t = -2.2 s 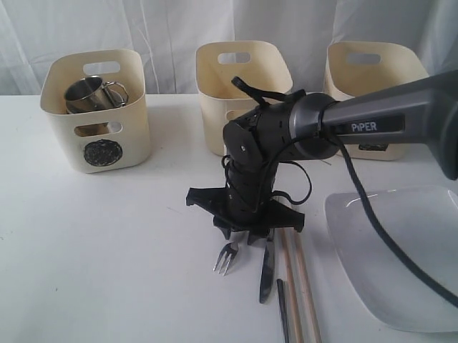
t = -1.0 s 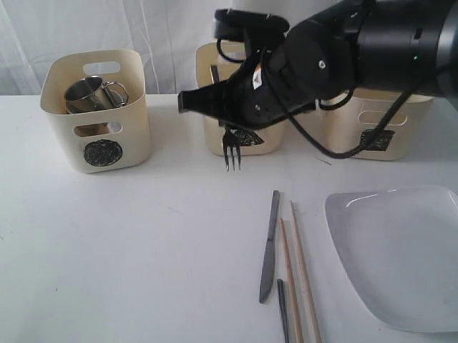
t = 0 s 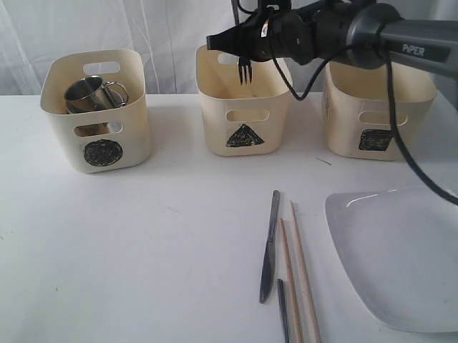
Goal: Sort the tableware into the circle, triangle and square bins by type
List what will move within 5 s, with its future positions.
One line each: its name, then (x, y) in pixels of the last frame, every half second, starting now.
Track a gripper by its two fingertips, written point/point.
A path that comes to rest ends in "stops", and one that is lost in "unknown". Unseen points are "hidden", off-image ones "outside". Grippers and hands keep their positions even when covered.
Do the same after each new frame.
metal fork: (240, 44) (244, 103) (245, 115) stops
wooden chopstick: (305, 274) (305, 274) (305, 274) (305, 274) (305, 274) (305, 274) (308, 276) (275, 153) (245, 48) (239, 57) (233, 84)
metal table knife: (270, 249) (270, 249) (270, 249) (270, 249) (270, 249) (270, 249) (265, 248) (261, 247) stops
robot's right gripper: (239, 44)/(240, 44) (239, 46)/(259, 43) (311, 177)/(336, 172) (302, 248)/(327, 243) (290, 264)/(313, 259) (293, 268)/(312, 264) (300, 269)/(305, 268) (282, 210)/(287, 210) (236, 12)/(241, 12) (231, 43)/(243, 40) (266, 84)/(281, 79)

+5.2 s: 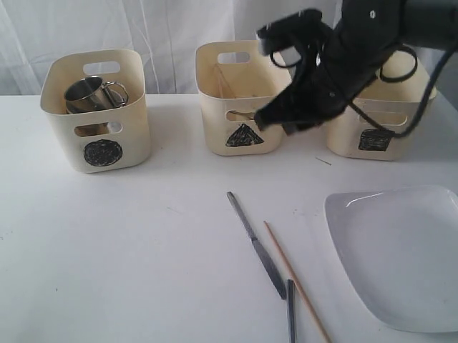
wooden chopstick: (299, 286) (299, 286) (299, 286) (300, 286) (289, 236) (267, 143) (246, 50) (242, 43) (227, 95) (225, 99) (224, 99)
metal spoon: (292, 322) (292, 322) (292, 322) (292, 322) (284, 323) (269, 326) (254, 329) stops
metal table knife: (258, 246) (258, 246) (258, 246) (258, 246) (239, 243) (205, 237) (170, 230) stops
robot's right gripper: (284, 138)/(299, 132) (312, 288)/(328, 276) (298, 319)/(320, 301) (308, 336)/(330, 318) (310, 325)/(314, 322) (265, 231)/(269, 229) (245, 67)/(249, 65) (237, 53)/(241, 52) (247, 84)/(264, 77) (282, 208)/(303, 195) outside/(322, 329)

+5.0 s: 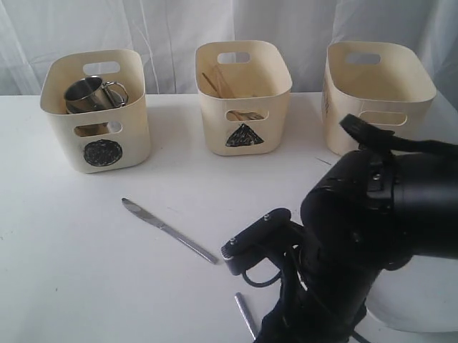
wooden chopstick: (224, 99) (224, 99) (224, 99) (224, 99) (224, 99) (224, 99) (224, 99) (227, 97) (239, 91) (239, 91) hidden
metal spoon: (253, 329) (253, 329) (251, 330) (241, 334) (228, 326) (236, 164) (234, 57) (234, 41) hidden hidden hidden
robot's right gripper: outside/(321, 331) outside outside outside outside (235, 180)/(239, 179) (235, 64)/(238, 63) (230, 56)/(233, 55) (236, 71)/(251, 64) (251, 120)/(266, 109) (208, 223)/(222, 200)

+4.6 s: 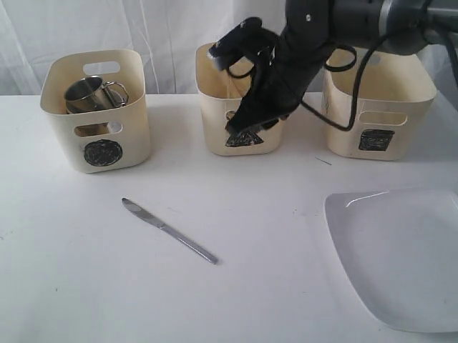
metal table knife: (168, 230) (168, 230) (168, 230) (168, 230) (157, 237) (165, 247) (173, 247) stops
robot's right gripper: (247, 136)/(261, 124) (208, 232)/(222, 208) (204, 252)/(217, 228) (178, 260)/(197, 234) (178, 253)/(183, 248) (185, 238)/(186, 237) (195, 253)/(200, 248) (174, 255)/(192, 240) (181, 264)/(198, 249) (195, 268)/(210, 250) (191, 273)/(202, 258)

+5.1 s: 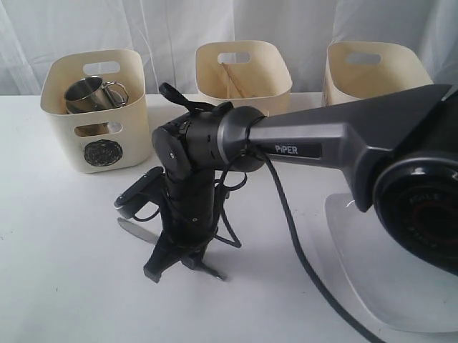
wooden chopstick: (229, 93) hidden (229, 93) (242, 96) (250, 101) stops
metal table knife: (170, 248) (132, 189) (188, 79) hidden hidden hidden hidden hidden hidden hidden hidden
white square plate: (405, 257) (405, 257) (405, 257) (405, 257) (405, 257) (405, 257) (405, 257) (405, 257) (407, 254) (409, 250) (387, 200)
robot's right gripper: (191, 273)/(196, 266) (153, 217)/(160, 211) (213, 66)/(220, 64) (217, 61)/(229, 58) (237, 77)/(253, 71) (292, 190)/(315, 174) (328, 245)/(353, 223) (346, 290)/(368, 265) (360, 305)/(377, 277) (379, 300)/(384, 293) (341, 251)/(343, 249)

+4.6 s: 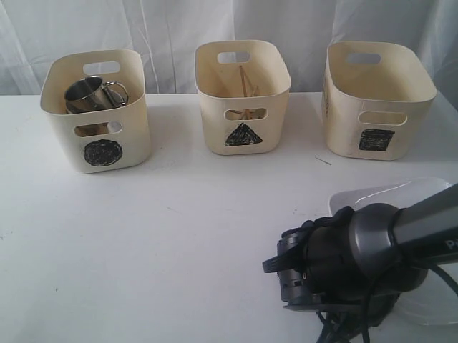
white square plate: (409, 250) (381, 188) (354, 125) (326, 63) (340, 56) (354, 49) (363, 52) (363, 70) (358, 78) (355, 83) (355, 83)
robot's right gripper: (378, 301)/(383, 293) (327, 227)/(330, 225) (306, 156)/(309, 155) (290, 48)/(294, 45) outside outside (318, 27)/(321, 26) (325, 46)/(328, 45) (325, 37)/(337, 33) outside outside

